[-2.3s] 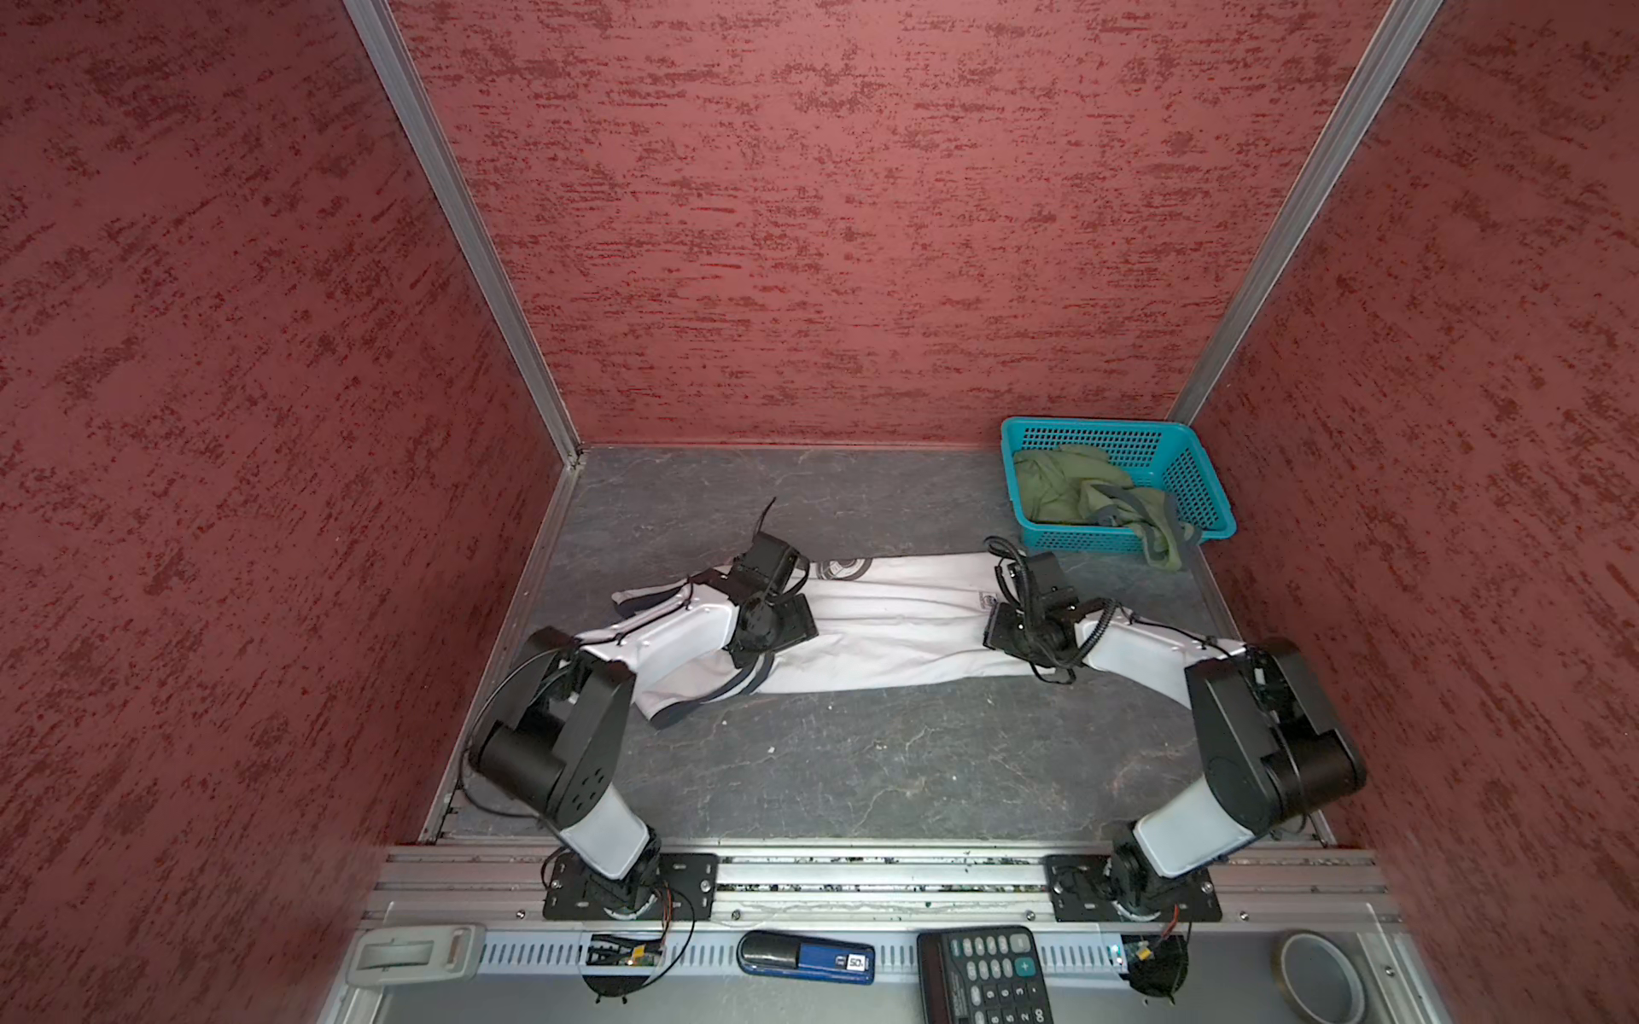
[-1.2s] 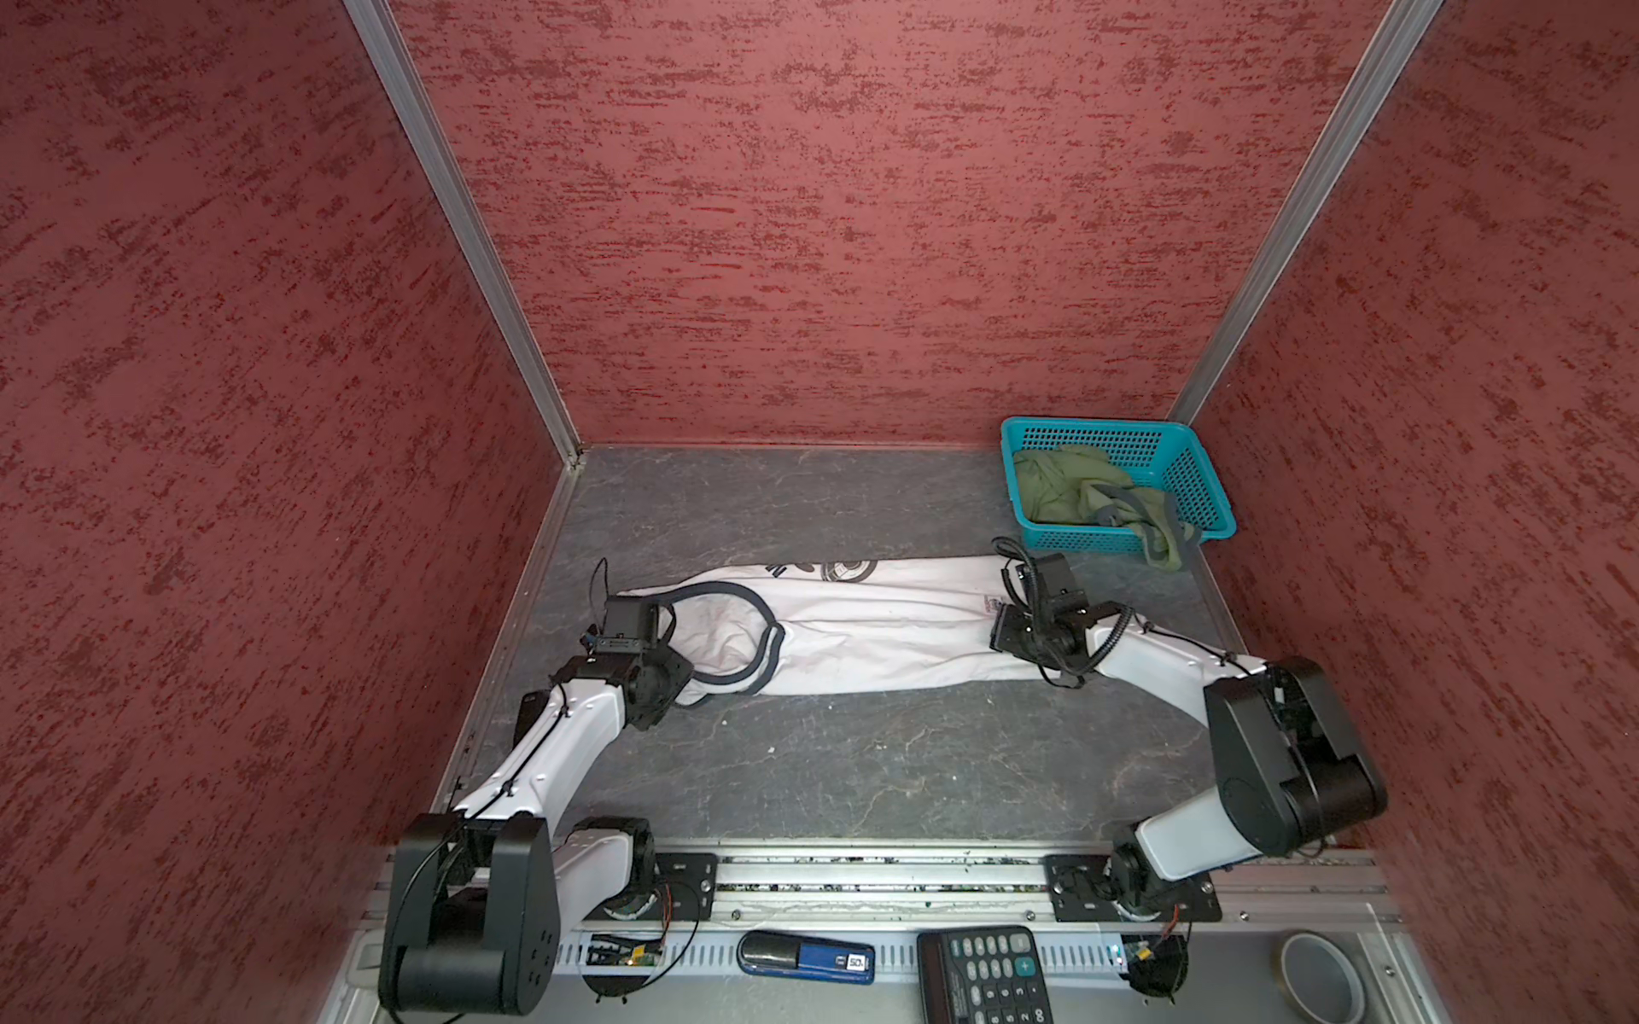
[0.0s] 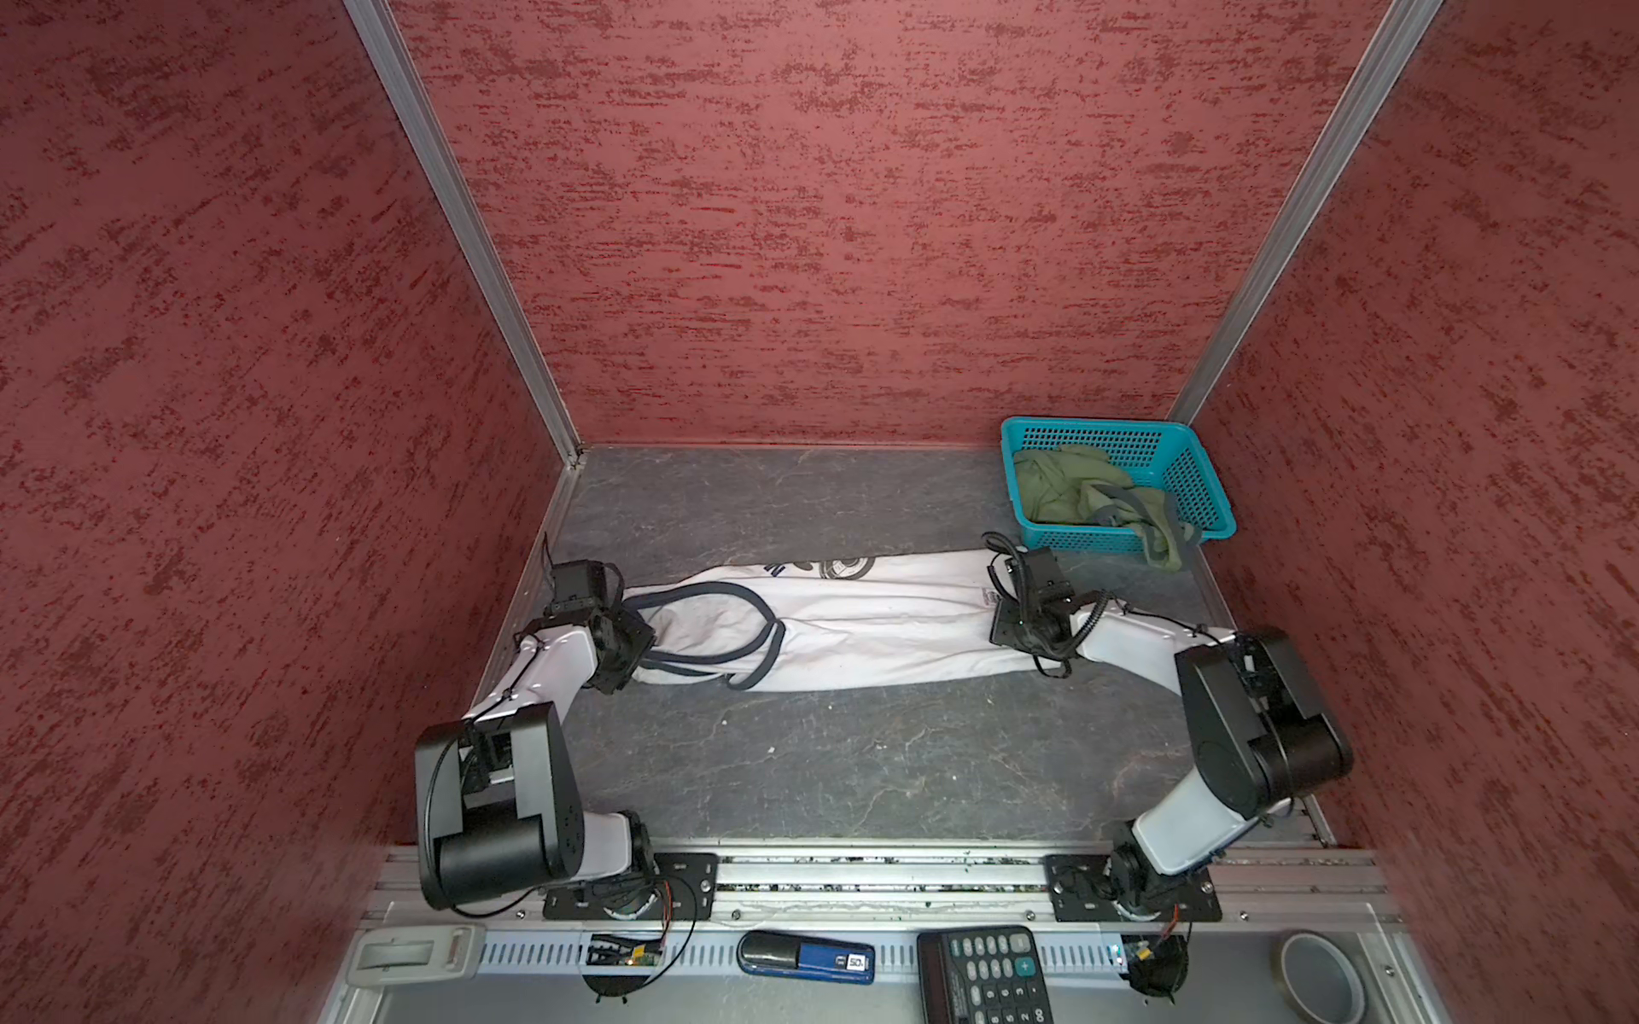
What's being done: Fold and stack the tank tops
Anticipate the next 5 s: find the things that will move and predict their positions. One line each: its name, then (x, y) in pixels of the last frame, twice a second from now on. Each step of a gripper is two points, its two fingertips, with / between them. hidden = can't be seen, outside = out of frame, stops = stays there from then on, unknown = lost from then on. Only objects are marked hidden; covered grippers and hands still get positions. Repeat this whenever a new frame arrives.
robot's left gripper: (630, 665)/(646, 643) (632, 685)/(662, 651) (648, 693)/(666, 672) (646, 681)/(652, 674) (621, 678)/(623, 676) (610, 677)/(627, 657) (613, 700)/(645, 664) (638, 744)/(661, 712) (631, 713)/(650, 680) (637, 694)/(640, 690) (613, 684)/(615, 681)

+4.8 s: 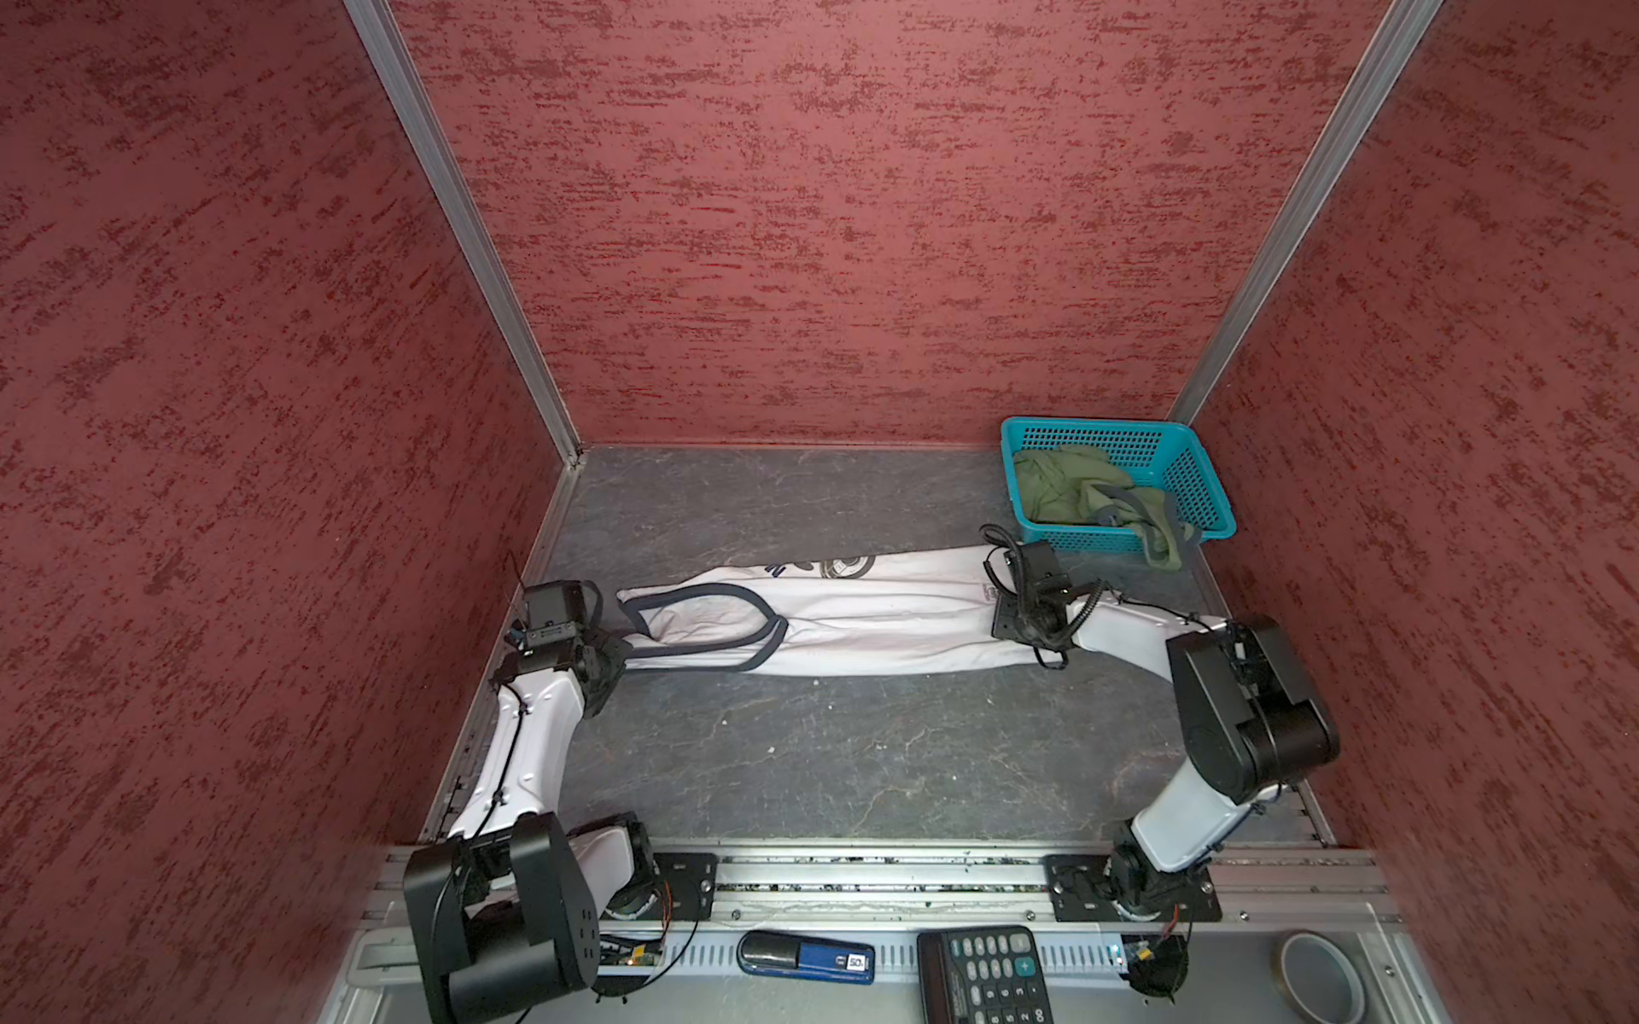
robot's left gripper: (608, 672)/(609, 670) (612, 676)/(623, 660) (609, 687)/(623, 664) (617, 696)/(634, 662) (608, 697)/(629, 657) (610, 688)/(635, 648) (643, 701)/(658, 678) (649, 666)/(657, 653) (645, 649)/(653, 638) (645, 594)/(657, 580) (661, 526)/(689, 505)
robot's right gripper: (1001, 620)/(1037, 627) (1001, 617)/(1036, 623) (939, 578)/(976, 576) (789, 620)/(818, 601) (778, 616)/(797, 601) (785, 620)/(810, 601) (804, 622)/(829, 605) (833, 618)/(860, 604) (915, 579)/(952, 575) (924, 617)/(962, 617) (891, 679)/(933, 679)

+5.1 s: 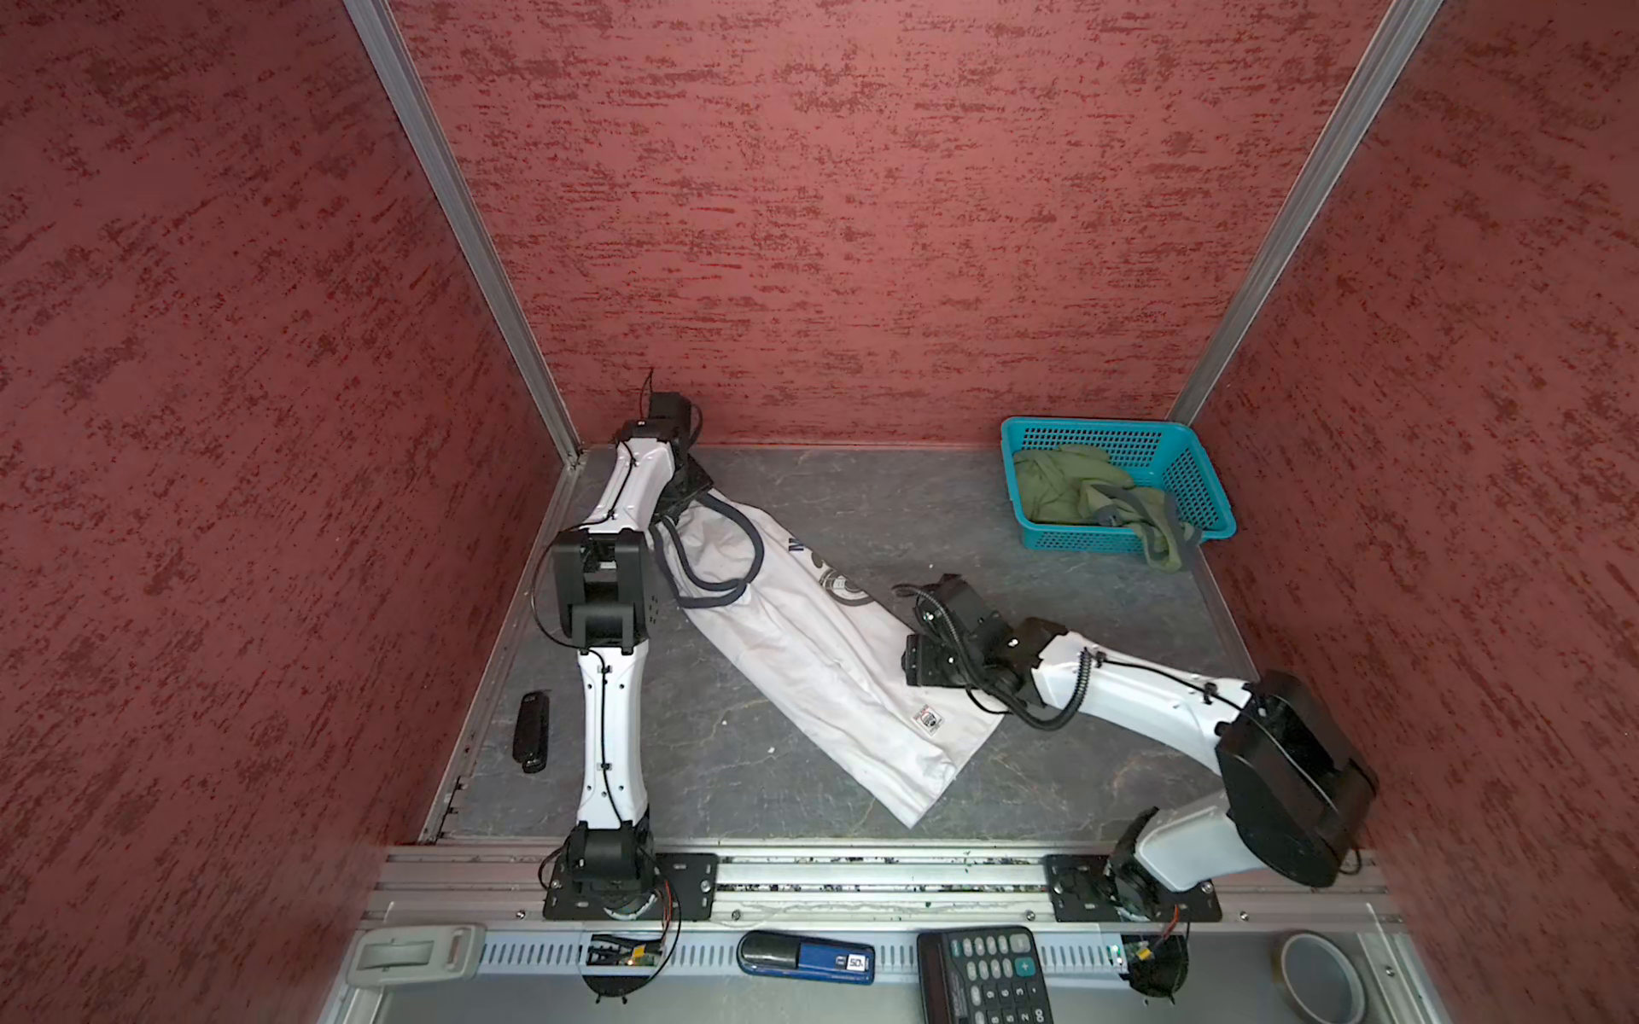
white tank top with navy trim: (827, 648) (830, 650) (831, 639) (837, 632) (843, 630) (843, 630) (843, 629) (842, 614) (840, 558) stops
robot's left gripper: (660, 513)/(694, 492) (674, 572)/(707, 551) (720, 562)/(747, 546) (796, 512)/(841, 504) (731, 653)/(783, 634) (744, 813)/(788, 798) (776, 805)/(802, 794) (793, 743)/(798, 741) (791, 571)/(795, 569) (789, 538)/(799, 531) (767, 543)/(793, 525)
robot's right gripper: (903, 661)/(946, 662) (920, 649)/(961, 645) (909, 699)/(944, 694) (896, 731)/(937, 727) (935, 756)/(967, 759) (926, 781)/(950, 785) (917, 791)/(933, 793) (913, 751)/(914, 751) (903, 565)/(904, 565) (902, 533)/(902, 534) (893, 518)/(917, 522)

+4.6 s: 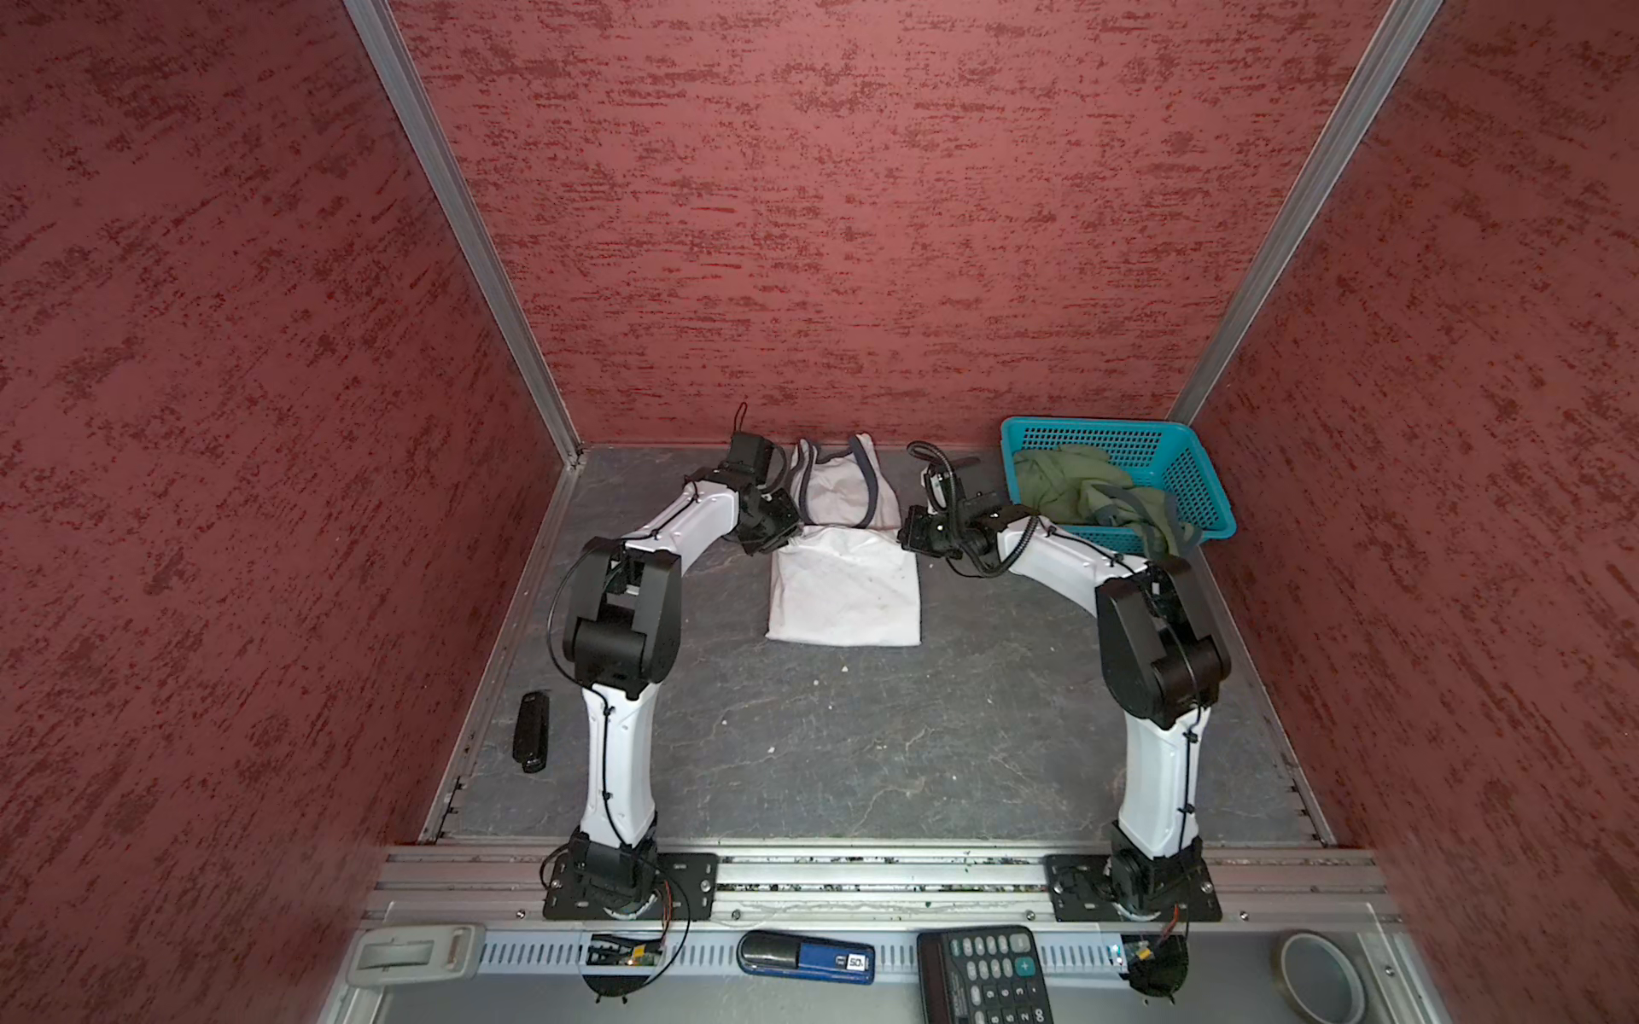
robot's left gripper: (787, 539)/(799, 531) (763, 548)/(790, 530) (775, 547)/(798, 534) (782, 545)/(784, 544) (770, 537)/(775, 533) (734, 569)/(772, 544) (733, 657)/(772, 629) (753, 653)/(777, 630) (764, 644)/(770, 638) (763, 637)/(763, 637) (754, 649)/(755, 648)
robot's right gripper: (900, 532)/(903, 532) (893, 521)/(921, 526) (892, 542)/(918, 545) (895, 540)/(904, 541) (890, 542)/(898, 543) (904, 555)/(929, 558) (909, 641)/(930, 651) (892, 637)/(907, 646) (894, 632)/(895, 633) (899, 621)/(899, 621) (907, 617)/(908, 617)

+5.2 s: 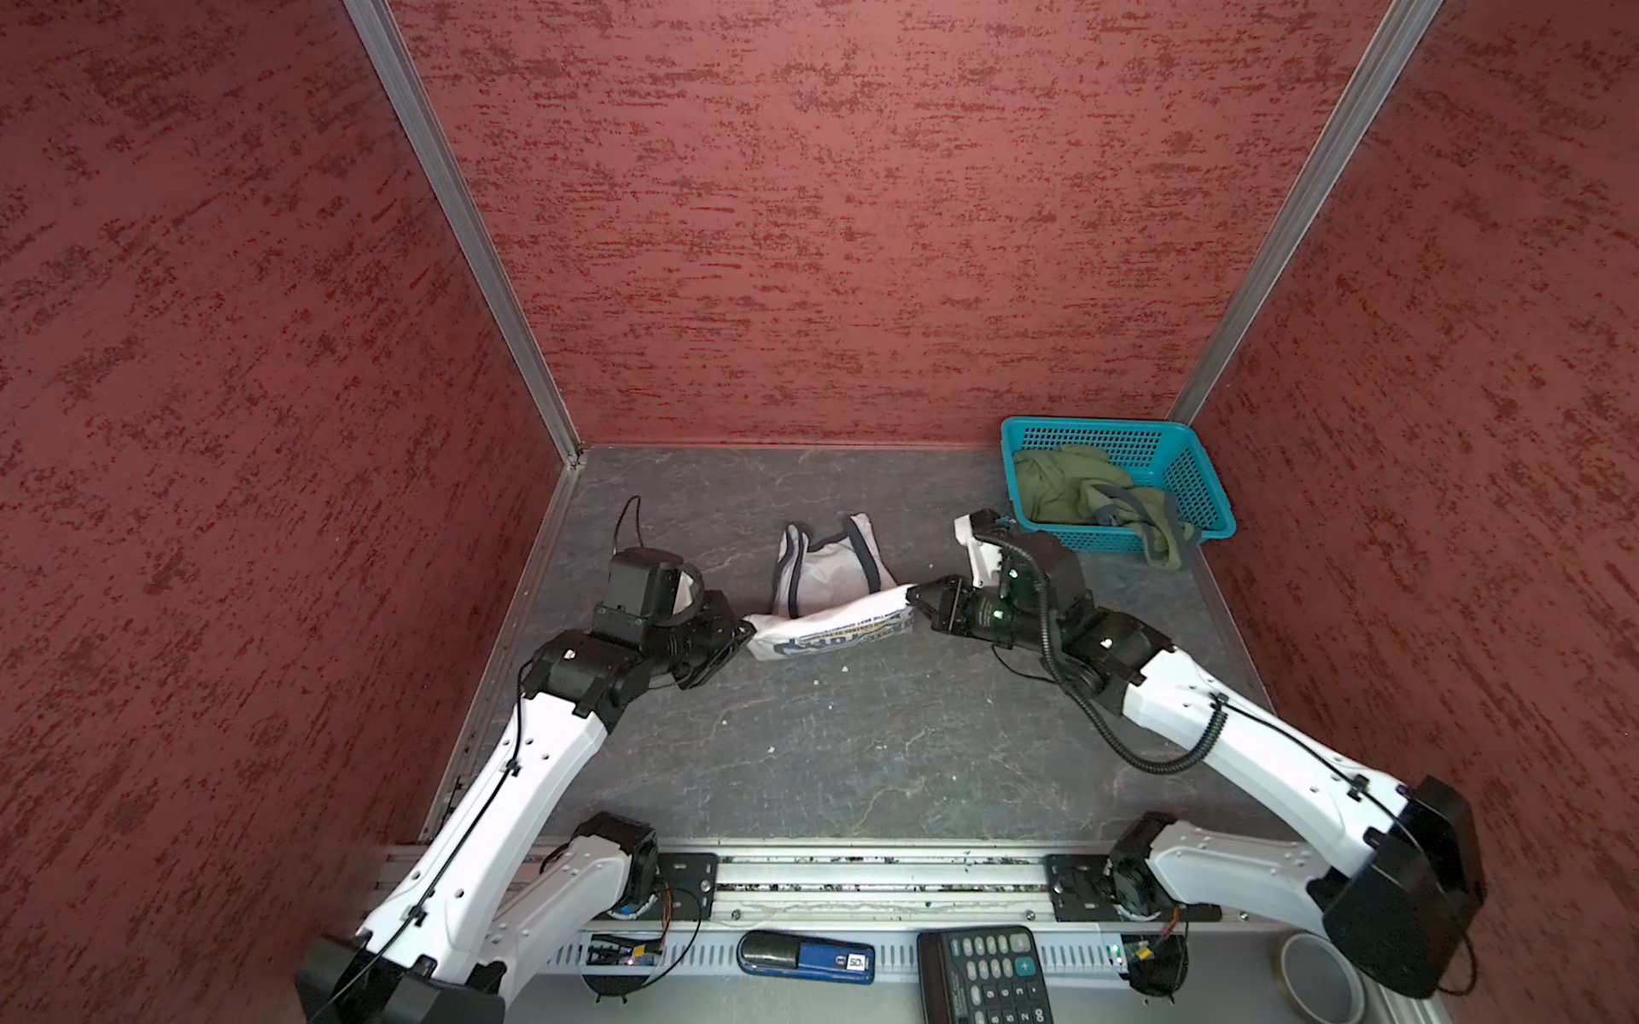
white tank top with navy trim: (830, 591) (837, 594) (837, 576) (843, 568) (845, 571) (840, 566) (837, 567) (834, 569) (830, 571) (828, 569) (787, 555)
robot's left gripper: (752, 631)/(753, 630) (757, 559)/(759, 557) (763, 516)/(767, 511) (749, 517)/(772, 490) (769, 533)/(797, 514) (773, 529)/(796, 517) (742, 543)/(774, 527) (751, 584)/(793, 564) (793, 602)/(835, 586) (819, 582)/(862, 572) (759, 573)/(801, 571)
robot's right gripper: (908, 592)/(908, 592) (895, 530)/(895, 530) (896, 507)/(897, 507) (894, 486)/(916, 497) (875, 508)/(905, 512) (883, 512)/(910, 513) (892, 522)/(921, 524) (896, 574)/(925, 581) (867, 588)/(887, 592) (906, 585)/(945, 591) (936, 607)/(979, 613)

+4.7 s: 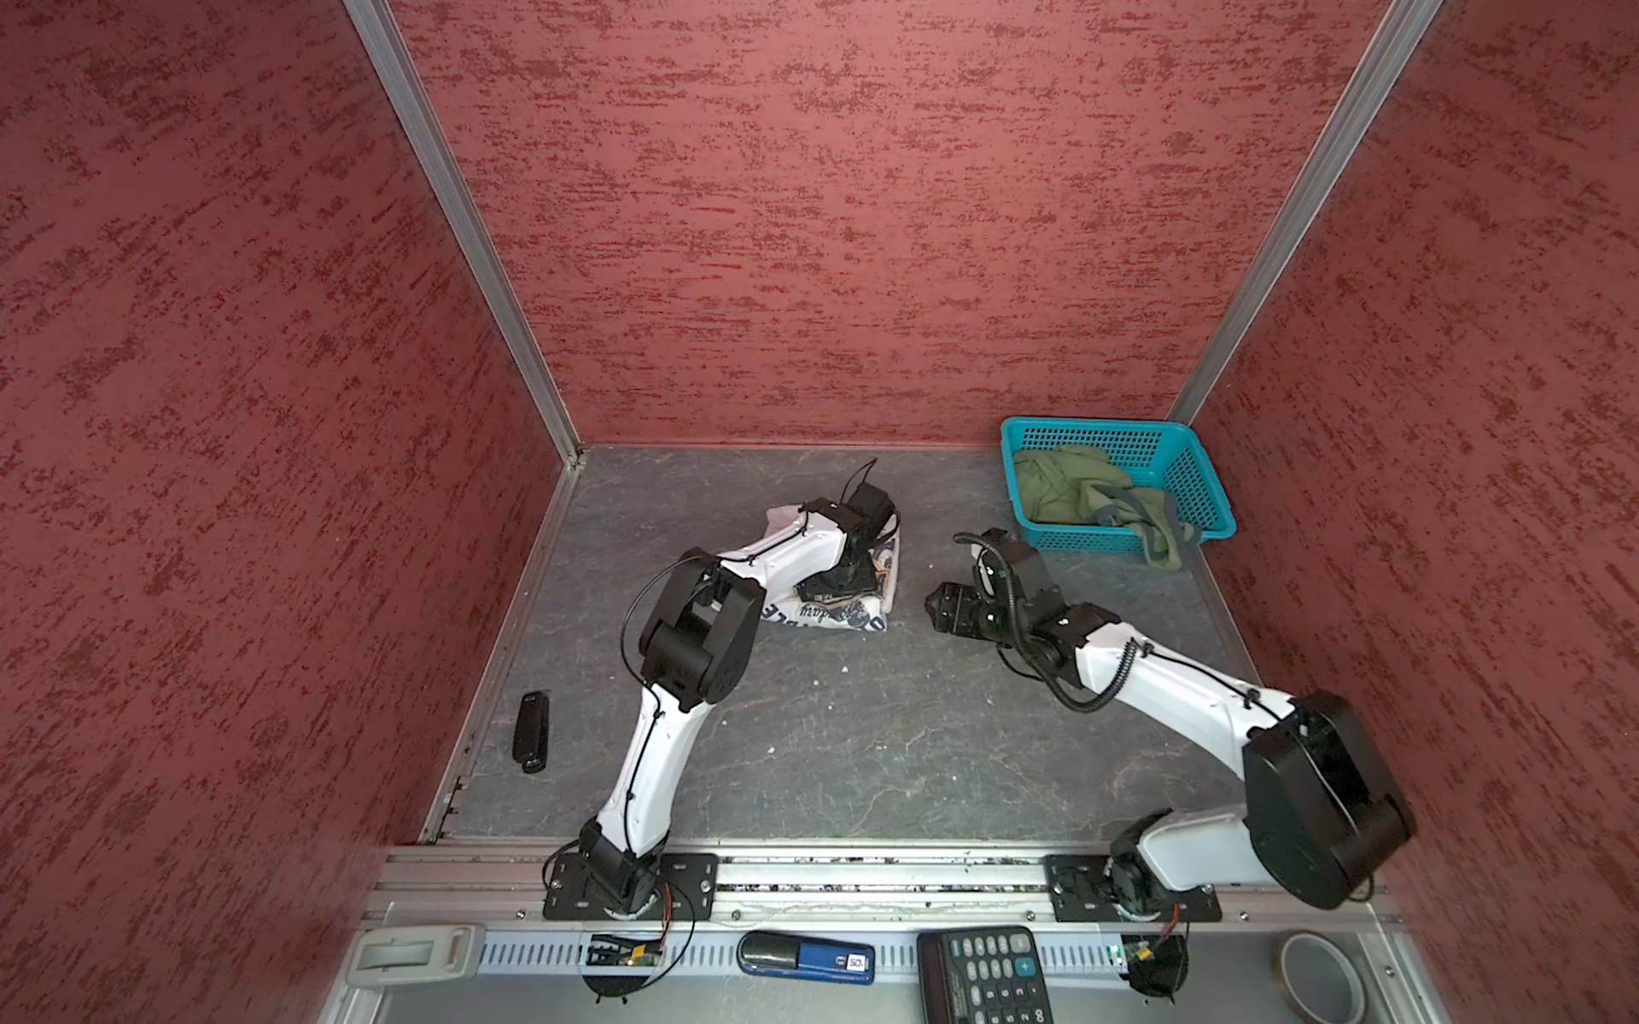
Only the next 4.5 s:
white tank top with navy trim: (830, 566) (759, 548) (717, 538) (711, 538) (693, 538) (668, 537) (638, 532) stops
olive green tank top: (1096, 497) (1096, 497) (1096, 497) (1096, 497) (1096, 497) (1096, 497) (1090, 495) (1066, 486) stops
robot's left gripper: (812, 590)/(855, 585) (695, 555)/(738, 548) (626, 526)/(668, 512) (703, 502)/(751, 495) (754, 530)/(790, 532) (707, 521)/(731, 520) (674, 514)/(710, 507) (672, 533)/(722, 509) (674, 578)/(717, 547) (681, 587)/(722, 556)
robot's right gripper: (927, 601)/(969, 607) (938, 607)/(982, 614) (970, 595)/(1019, 603) (972, 600)/(1021, 608) (973, 605)/(1022, 613) (977, 603)/(1027, 612) (1013, 542)/(1069, 555) (1071, 477)/(1127, 492) (1074, 506)/(1104, 511) (1100, 470)/(1102, 471)

